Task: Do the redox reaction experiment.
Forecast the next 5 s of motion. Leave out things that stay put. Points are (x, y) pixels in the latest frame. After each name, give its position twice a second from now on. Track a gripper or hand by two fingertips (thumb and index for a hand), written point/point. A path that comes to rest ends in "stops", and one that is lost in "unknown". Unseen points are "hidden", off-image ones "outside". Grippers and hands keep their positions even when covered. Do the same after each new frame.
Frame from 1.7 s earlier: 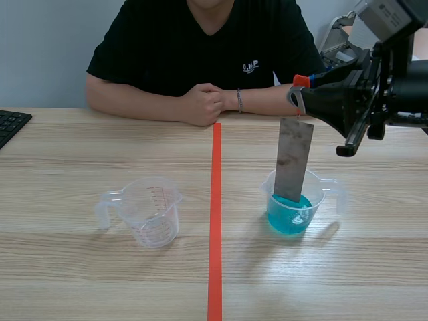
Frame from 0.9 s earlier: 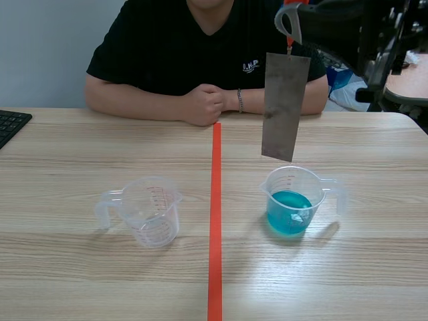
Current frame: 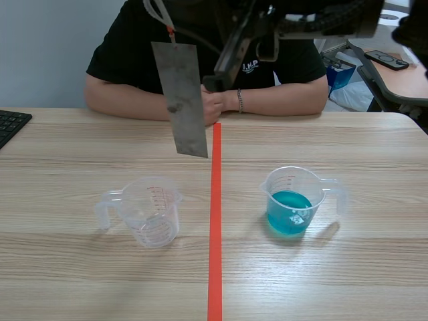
metal plate with red clip: (181, 91) (146, 115) (125, 133) (107, 135) (109, 150) (108, 147) (102, 129) (96, 110) (93, 97) (105, 102) (122, 115)
robot's right gripper: (159, 3)/(161, 1) (112, 49)/(114, 47) (88, 70)/(90, 69) (64, 72)/(65, 70) (72, 93)/(73, 92) (73, 93)/(75, 92) (77, 97)/(79, 95) (23, 18)/(25, 16) (36, 3)/(37, 2) (51, 3)/(53, 1) (82, 40)/(83, 38)

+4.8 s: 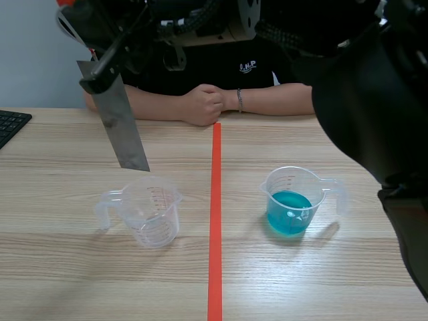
metal plate with red clip: (112, 106) (127, 127) (135, 153) (139, 172) (141, 187) (117, 210) (111, 215) stops
human hand on the left: (219, 90)/(221, 98) (219, 90)/(221, 98) (219, 90)/(221, 98) (219, 90)/(221, 98) (219, 90)/(221, 98) (219, 90)/(221, 98) (219, 90)/(221, 98) (219, 90)/(221, 98) (219, 90)/(221, 98) (215, 92)/(218, 99) (98, 112)/(86, 116)
robot's right gripper: (68, 21)/(69, 20) (96, 62)/(97, 61) (110, 90)/(112, 89) (122, 129)/(122, 128) (107, 150)/(108, 149) (60, 248)/(89, 177) (53, 208)/(104, 144) (157, 194)/(212, 134) (228, 199)/(286, 140) (259, 261)/(325, 192) (260, 268)/(325, 198)

